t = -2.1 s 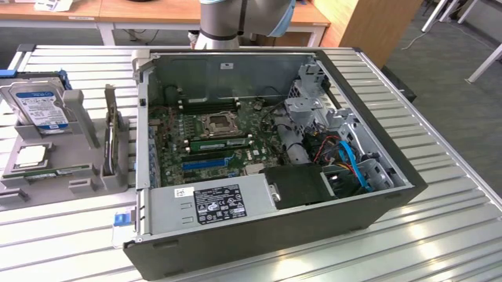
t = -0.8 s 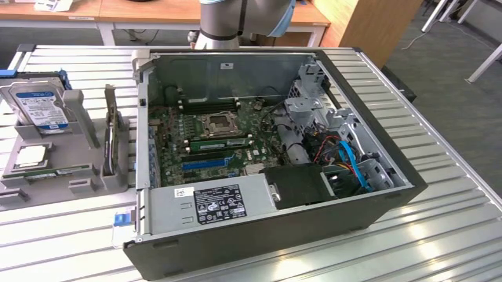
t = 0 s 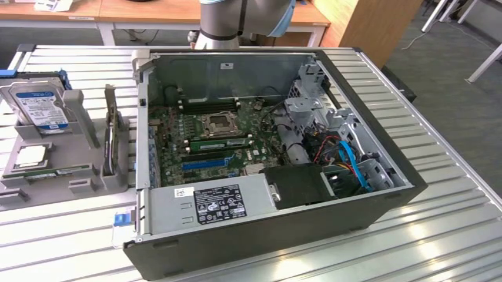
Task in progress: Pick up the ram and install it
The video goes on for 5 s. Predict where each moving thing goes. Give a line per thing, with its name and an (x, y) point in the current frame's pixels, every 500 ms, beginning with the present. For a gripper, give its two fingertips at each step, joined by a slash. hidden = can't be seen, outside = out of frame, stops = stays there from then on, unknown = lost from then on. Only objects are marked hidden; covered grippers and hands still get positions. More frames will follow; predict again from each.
gripper: outside outside outside outside outside outside outside outside (272, 4)/(272, 5) (271, 11)/(271, 11) (269, 17)/(269, 17)

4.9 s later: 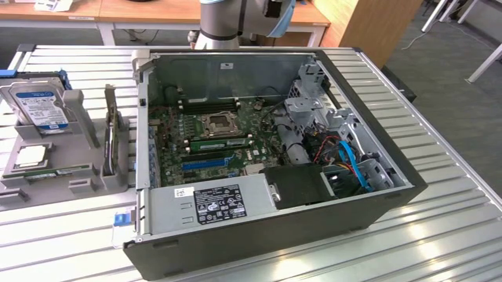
gripper: (269, 16)/(269, 16) (268, 21)/(268, 22) (266, 27)/(266, 27) (265, 32)/(265, 32) (263, 37)/(263, 37) (261, 42)/(261, 42) (260, 46)/(260, 47) (258, 51)/(258, 51) (257, 55)/(257, 55) (256, 59)/(256, 59) (254, 63)/(254, 63)

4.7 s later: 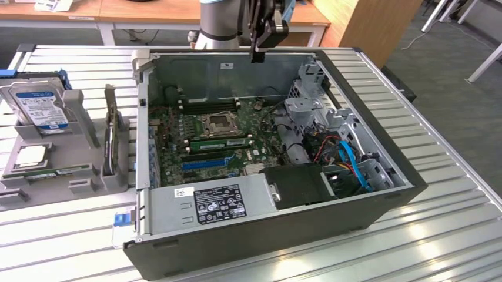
gripper: (255, 61)/(255, 61) (254, 65)/(254, 65) (252, 69)/(252, 69) (251, 72)/(251, 72) (250, 76)/(250, 76) (249, 79)/(249, 79) (248, 82)/(248, 82) (247, 84)/(247, 84) stops

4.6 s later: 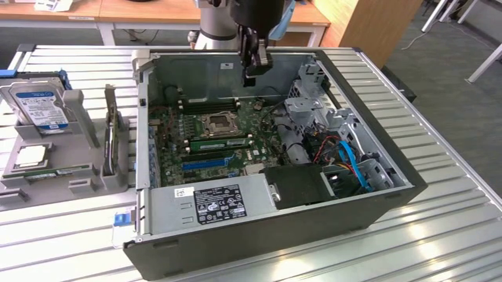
gripper: (247, 85)/(247, 85) (245, 86)/(245, 86) (245, 86)/(245, 86) (244, 86)/(244, 86) (242, 86)/(242, 86) (240, 86)/(240, 86) (238, 87)/(238, 87) stops

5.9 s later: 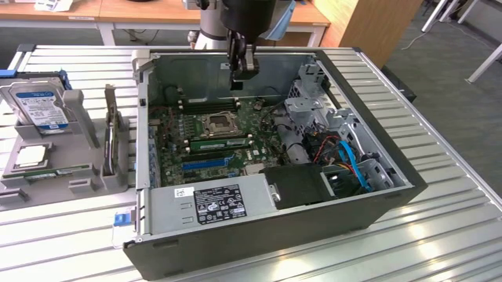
gripper: (234, 88)/(234, 88) (228, 88)/(228, 88) (220, 89)/(220, 89) (214, 89)/(214, 89) (214, 89)/(214, 89) (214, 89)/(214, 89) (214, 89)/(214, 89) (213, 93)/(213, 93) (213, 97)/(213, 97) (213, 101)/(213, 101) (212, 104)/(212, 104)

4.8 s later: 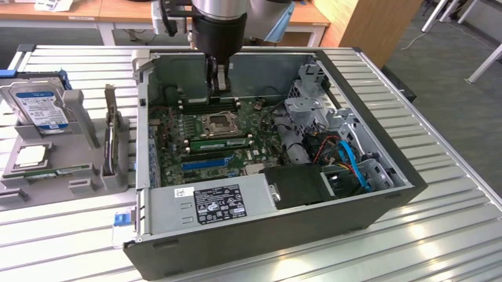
gripper: (212, 103)/(212, 103) (212, 106)/(212, 106) (212, 110)/(212, 110) (212, 113)/(212, 113) (211, 116)/(211, 116) (211, 120)/(211, 120) (211, 123)/(211, 123) (211, 126)/(211, 126) (210, 129)/(211, 129) stops

